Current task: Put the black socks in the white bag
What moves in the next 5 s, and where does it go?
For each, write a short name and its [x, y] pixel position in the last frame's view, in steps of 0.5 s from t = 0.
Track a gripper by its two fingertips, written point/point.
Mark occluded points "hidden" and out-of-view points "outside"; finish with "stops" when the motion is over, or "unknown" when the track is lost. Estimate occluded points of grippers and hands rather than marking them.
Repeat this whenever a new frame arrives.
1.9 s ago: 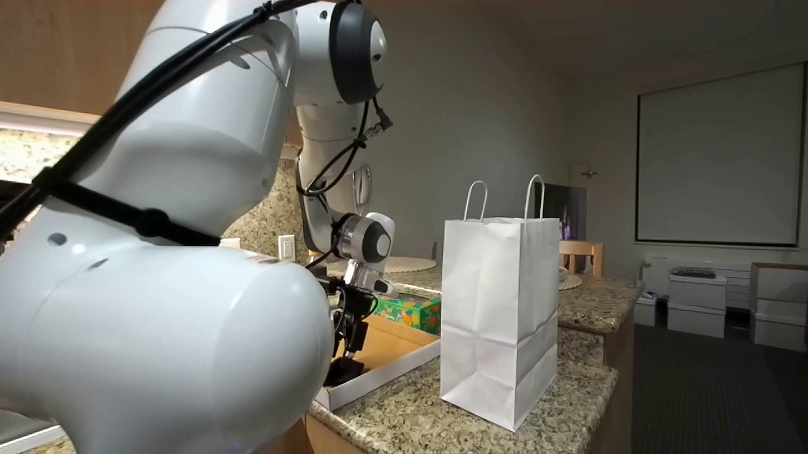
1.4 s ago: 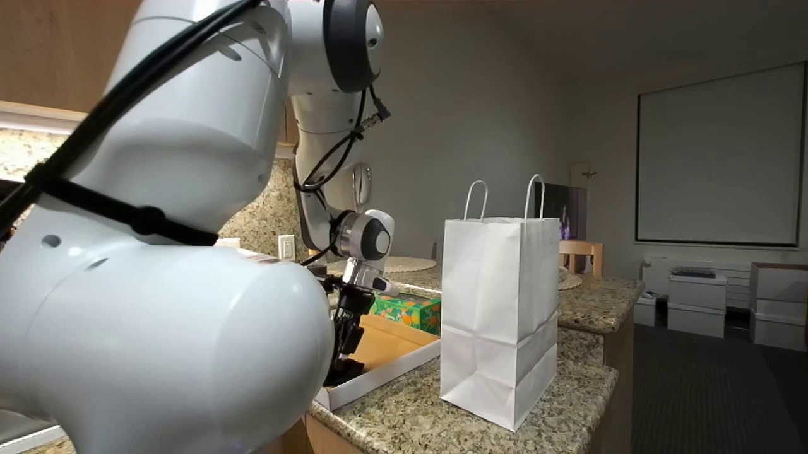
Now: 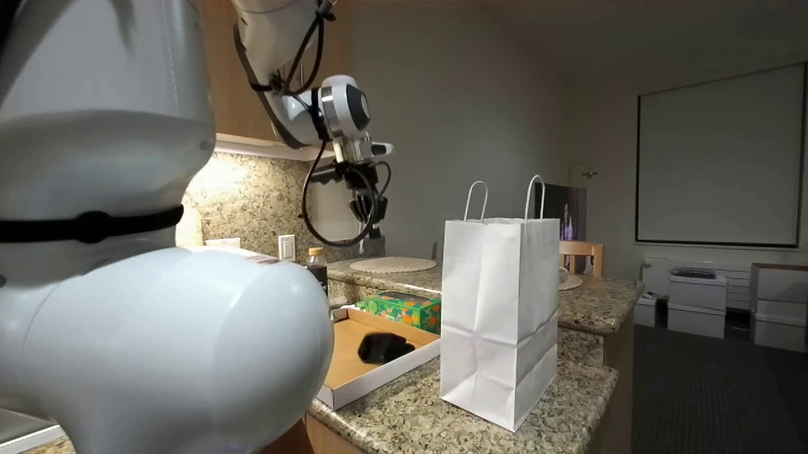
black socks: [384, 347] [383, 348] [383, 349] [383, 349] [383, 349] [383, 349] [383, 349] [381, 348] [376, 349] [367, 354] [361, 357]
gripper: [377, 240]/[375, 240] [383, 157]/[378, 158] [392, 211]/[370, 212] [382, 292]/[354, 285] [383, 330]/[360, 321] [390, 348]/[369, 339] [387, 362]/[369, 354] [381, 359]/[374, 356] [371, 328]/[369, 327] [382, 234]/[379, 234] [383, 187]/[374, 189]

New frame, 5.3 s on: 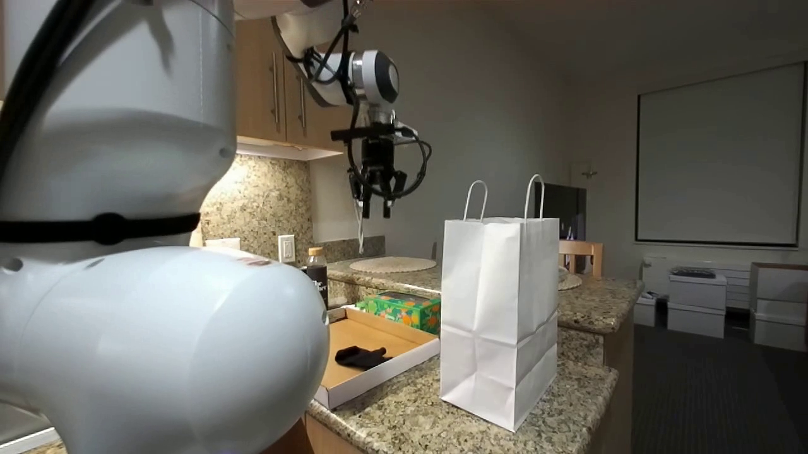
black socks: [361, 357] [361, 357] [361, 357] [361, 357] [361, 357] [361, 357] [362, 357] [365, 356] [367, 348] [370, 267] [379, 177]
gripper: [386, 216]/[368, 217] [373, 279]/[346, 271] [365, 332]/[341, 321] [374, 342]/[352, 331] [376, 361]/[354, 349] [372, 372]/[351, 359] [367, 371]/[355, 364] [363, 370]/[360, 368] [363, 356]/[360, 355] [368, 273]/[364, 273] [378, 179]/[374, 180]

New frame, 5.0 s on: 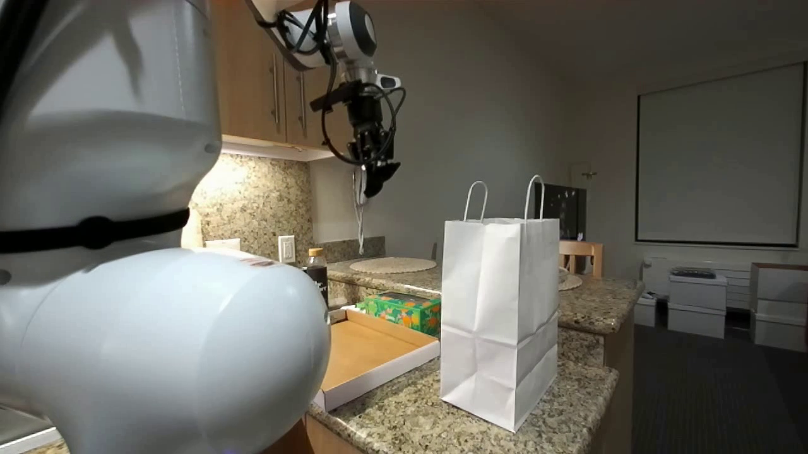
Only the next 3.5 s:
black socks: [379, 177] [447, 117] [486, 156] [484, 211] hidden hidden hidden hidden
gripper: [378, 179]/[374, 180] [449, 113]/[445, 115] [487, 157]/[481, 158] [485, 212]/[474, 212] [481, 181]/[456, 177] [397, 133]/[370, 131] [334, 177]/[311, 176] [338, 201]/[315, 199]

